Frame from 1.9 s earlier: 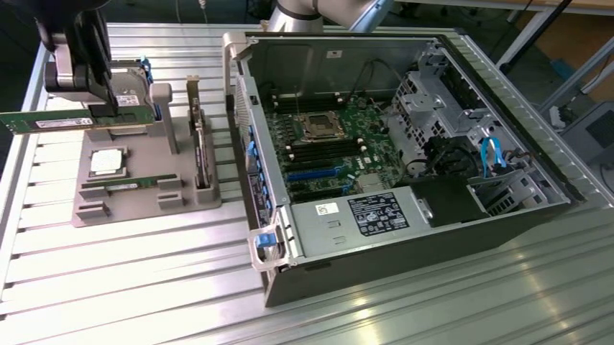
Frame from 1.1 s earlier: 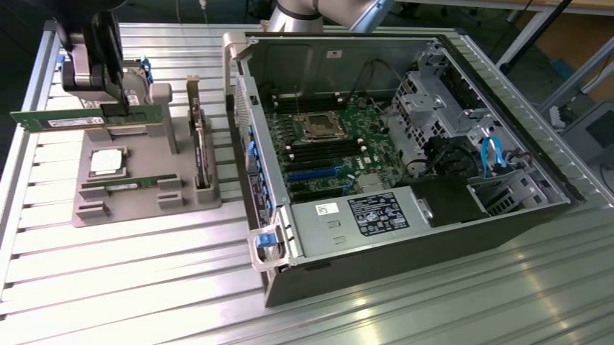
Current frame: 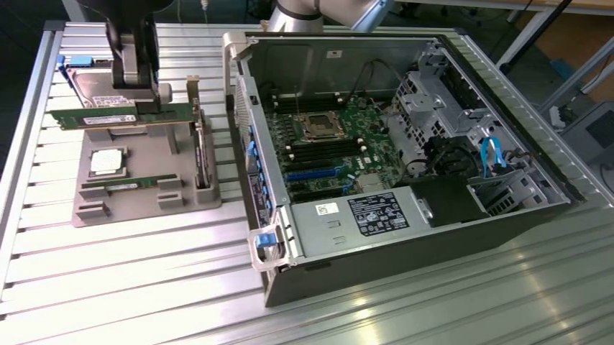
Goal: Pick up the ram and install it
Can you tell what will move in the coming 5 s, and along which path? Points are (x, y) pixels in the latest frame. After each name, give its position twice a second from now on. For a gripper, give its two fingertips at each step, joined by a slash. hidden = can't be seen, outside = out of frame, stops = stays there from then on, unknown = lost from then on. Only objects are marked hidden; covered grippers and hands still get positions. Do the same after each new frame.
green RAM stick: (123, 116) (141, 115) (160, 113) (180, 112) (201, 111) (221, 109) (242, 108) (265, 106) (277, 106) (292, 105) (308, 104)
black robot gripper: (148, 113)/(149, 110) (166, 112)/(167, 109) (185, 111)/(185, 108) (204, 109)/(204, 106) (225, 108)/(224, 105) (245, 107)/(244, 104) (265, 106)/(264, 103) (288, 104)/(287, 101) (301, 104)/(300, 101) (316, 103)/(315, 100) (331, 101)/(330, 99)

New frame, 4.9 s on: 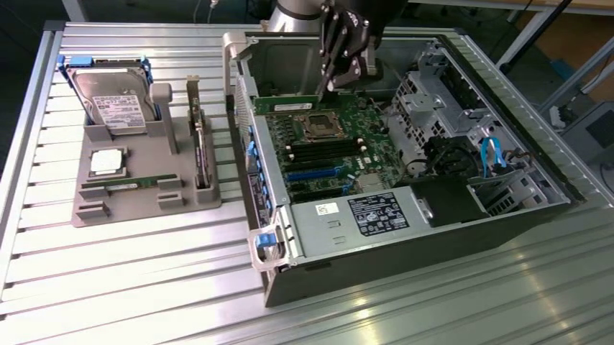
green RAM stick: (305, 104) (321, 103) (337, 102) (349, 101) (357, 101) (356, 102) (354, 107) (354, 111) (357, 111) stops
black robot gripper: (328, 102)/(327, 99) (344, 100)/(343, 98) (360, 99)/(359, 97) (373, 98)/(372, 96) (381, 98)/(380, 96) (379, 99)/(378, 97) (377, 104)/(376, 102) (376, 108)/(375, 106) (380, 108)/(379, 106) stops

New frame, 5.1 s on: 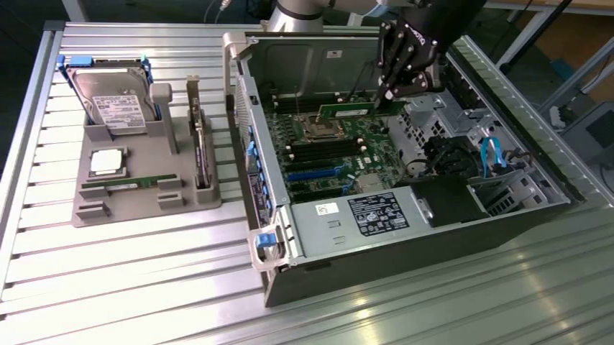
green RAM stick: (362, 110) (360, 108) (358, 105) (357, 103) (354, 99) (353, 96) stops
black robot gripper: (385, 107)/(384, 105) (383, 105)/(382, 103) (381, 103)/(380, 101) (379, 100)/(378, 98) (376, 96)/(375, 94) (374, 93)/(373, 92) stops

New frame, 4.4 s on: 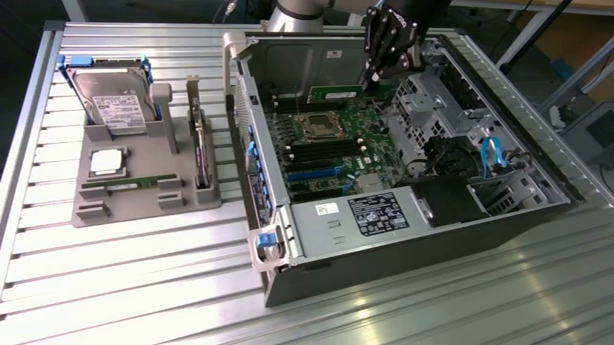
green RAM stick: (350, 93) (349, 96) (349, 99) (348, 102) (347, 105) (347, 109) (345, 114) (343, 119) (341, 124) stops
black robot gripper: (371, 90)/(370, 88) (371, 93)/(370, 91) (370, 96)/(369, 94) (369, 99)/(368, 97) (368, 103)/(367, 101) (366, 107)/(365, 105) (364, 112)/(363, 110) (362, 117)/(361, 115) (360, 123)/(359, 121) (359, 125)/(358, 123) (357, 127)/(356, 125)

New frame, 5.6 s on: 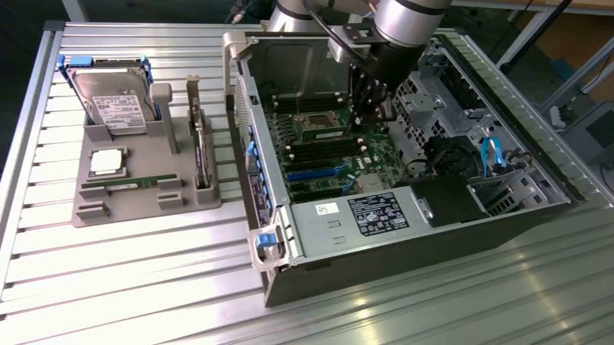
green RAM stick: (338, 133) (336, 136) (335, 138) (334, 140) (333, 141) (332, 142) (332, 143) stops
black robot gripper: (356, 131)/(355, 129) (354, 134)/(353, 132) (352, 136)/(351, 134) (351, 138)/(350, 136) (350, 139)/(349, 138) (350, 140)/(349, 139) (349, 142)/(348, 140) stops

